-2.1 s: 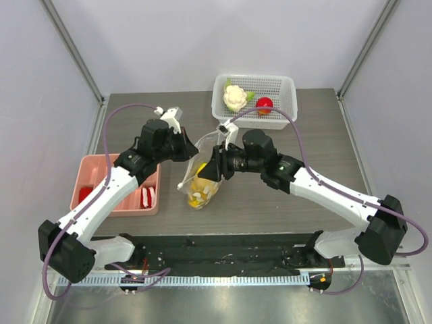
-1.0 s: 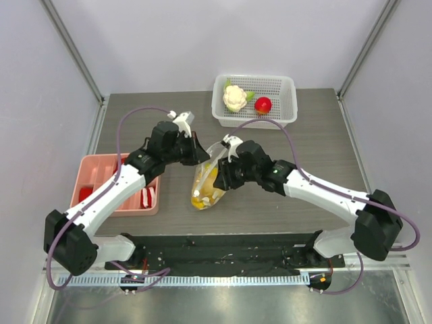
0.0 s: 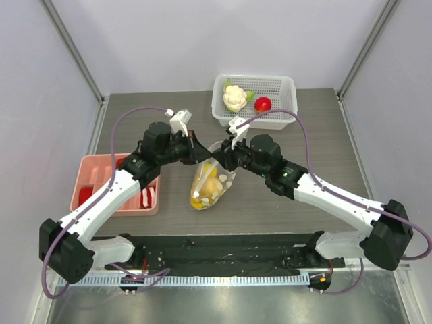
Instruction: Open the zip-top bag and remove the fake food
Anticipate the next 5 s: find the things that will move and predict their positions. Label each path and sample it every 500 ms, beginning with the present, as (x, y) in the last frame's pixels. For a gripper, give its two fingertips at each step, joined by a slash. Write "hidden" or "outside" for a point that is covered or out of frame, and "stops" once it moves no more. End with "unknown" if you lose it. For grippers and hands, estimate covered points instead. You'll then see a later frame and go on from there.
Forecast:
clear dotted zip-top bag: (212, 178) (213, 181) (211, 180) (216, 181) (217, 182) (217, 182) (218, 184) (218, 185) (222, 178) (226, 170) (226, 172)
yellow banana bunch: (203, 186) (201, 188) (200, 188) (204, 188) (207, 189) (207, 190) (207, 191) (206, 190) (213, 182) (219, 175) (219, 176)
round yellow fruit: (212, 187) (215, 187) (215, 186) (218, 184) (219, 182) (221, 182) (223, 183) (224, 183) (228, 178) (233, 173) (232, 174)
robot's left gripper: (213, 154)/(213, 154) (214, 156)/(214, 156) (212, 155)/(212, 155) (211, 157)/(211, 157) (212, 161)/(212, 161) (212, 162)/(212, 162) (212, 162)/(212, 162) (211, 163)/(211, 163) (212, 162)/(212, 162) stops
robot's right gripper: (212, 154)/(214, 152) (212, 158)/(214, 156) (209, 153)/(218, 150) (222, 169)/(230, 167) (227, 176)/(236, 173) (218, 176)/(225, 173) (214, 186)/(230, 178) (213, 188)/(228, 180) (219, 172)/(233, 167) (224, 169)/(238, 164) (224, 170)/(238, 166)

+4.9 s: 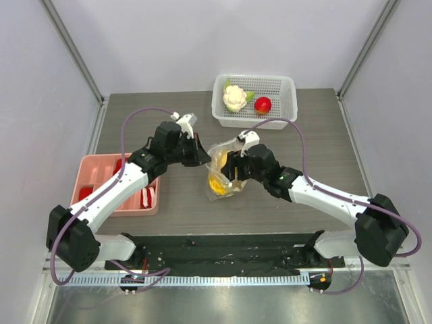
clear dotted zip-top bag: (226, 169) (225, 177) (225, 177) (225, 176) (225, 178) (228, 168) (231, 157) (220, 152) (215, 156) (211, 159) (211, 162)
yellow banana bunch: (219, 174) (218, 179) (219, 180) (219, 180) (218, 179) (223, 168) (228, 153) (217, 156) (212, 163) (204, 168) (201, 170)
round yellow fruit: (233, 172) (232, 177) (232, 176) (232, 174) (230, 172) (232, 160) (232, 151) (233, 147) (247, 111) (260, 107) (269, 111)
robot's left gripper: (211, 159)/(211, 159) (212, 162)/(212, 162) (213, 163)/(213, 163) (213, 163)/(213, 163) (213, 163)/(213, 163) (213, 163)/(213, 163) (213, 163)/(213, 163) (204, 151)/(204, 151) (205, 154)/(205, 154) (205, 135)/(205, 135) (211, 154)/(211, 154)
robot's right gripper: (224, 169)/(238, 164) (224, 176)/(238, 172) (225, 172)/(244, 169) (225, 173)/(238, 170) (220, 175)/(235, 171) (227, 163)/(240, 159) (229, 146)/(243, 143) (225, 171)/(236, 169) (242, 105)/(257, 106) (254, 103)/(270, 104) (252, 108)/(273, 109)

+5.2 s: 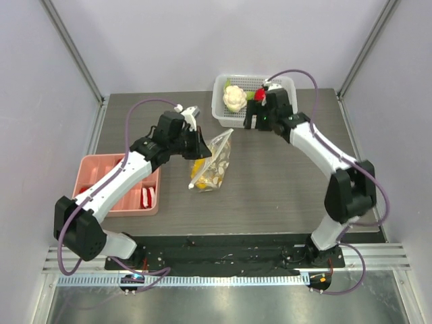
clear dotted zip-top bag: (211, 163) (216, 164) (222, 164) (225, 165) (228, 167) (231, 171) (234, 176) (234, 175) (231, 173) (227, 177) (228, 179)
yellow banana bunch: (201, 170) (209, 172) (216, 174) (220, 175) (221, 176) (224, 178) (226, 180) (226, 179) (222, 181) (217, 183) (217, 183)
robot's left gripper: (211, 154)/(211, 154) (216, 145)/(216, 145) (217, 146)/(217, 146) (213, 144)/(213, 144) (212, 144)/(212, 144) (220, 150)/(220, 150) (226, 156)/(226, 156) (234, 157)/(234, 157) (232, 153)/(232, 153) (228, 156)/(228, 156) (224, 156)/(224, 156)
robot's right gripper: (244, 124)/(264, 124) (231, 149)/(233, 149) (214, 154)/(214, 154) (217, 160)/(217, 160) (224, 171)/(228, 171) (228, 182)/(236, 181) (233, 188)/(245, 187) (235, 166)/(242, 167) (221, 166)/(234, 166) (215, 174)/(229, 172) (224, 186)/(239, 182)

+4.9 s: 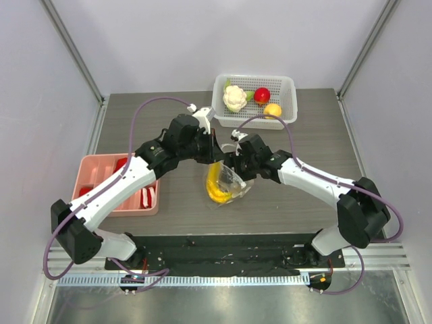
clear dotted zip-top bag: (228, 178) (228, 181) (224, 181) (215, 180) (211, 184) (211, 184) (214, 178) (218, 171) (219, 166) (220, 161) (220, 158)
yellow banana bunch: (217, 183) (217, 185) (213, 184) (204, 182) (204, 183) (205, 183) (210, 177) (216, 171) (218, 164) (220, 158) (217, 155)
robot's left gripper: (225, 156)/(225, 156) (223, 157)/(223, 157) (222, 154)/(222, 154) (225, 151)/(225, 151) (216, 162)/(216, 162) (210, 171)/(210, 171) (209, 170)/(209, 170) (206, 157)/(213, 157) (174, 161)/(189, 149) (191, 161)/(196, 149) (197, 152)/(198, 146)
robot's right gripper: (222, 181)/(236, 178) (226, 193)/(237, 189) (225, 190)/(232, 188) (208, 186)/(217, 182) (210, 196)/(220, 192) (212, 200)/(223, 196) (221, 190)/(222, 190) (219, 182)/(221, 182) (218, 173)/(220, 173) (220, 169)/(221, 168) (216, 165)/(218, 165)

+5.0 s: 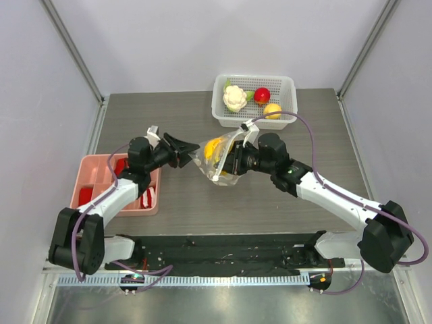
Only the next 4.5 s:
clear dotted zip-top bag: (220, 158) (215, 159) (208, 161) (206, 167) (213, 168) (209, 173) (210, 177) (217, 182) stops
yellow banana bunch: (217, 155) (219, 162) (223, 173) (220, 190) (204, 131) (234, 110) (244, 103) (244, 112) stops
robot's left gripper: (197, 152)/(198, 146) (190, 148)/(190, 148) (180, 142)/(180, 142) (179, 145)/(179, 145) (177, 152)/(177, 152) (175, 157)/(175, 157) (180, 159)/(180, 159) (177, 155)/(190, 146) (188, 152)/(208, 150) (185, 170)/(204, 176)
robot's right gripper: (216, 165)/(218, 165) (219, 165)/(220, 165) (222, 176)/(223, 176) (229, 205)/(230, 204) (206, 154)/(206, 152) (231, 100)/(233, 100) (238, 111)/(240, 111) (228, 104)/(244, 110) (232, 120)/(251, 123) (264, 159)/(285, 162)

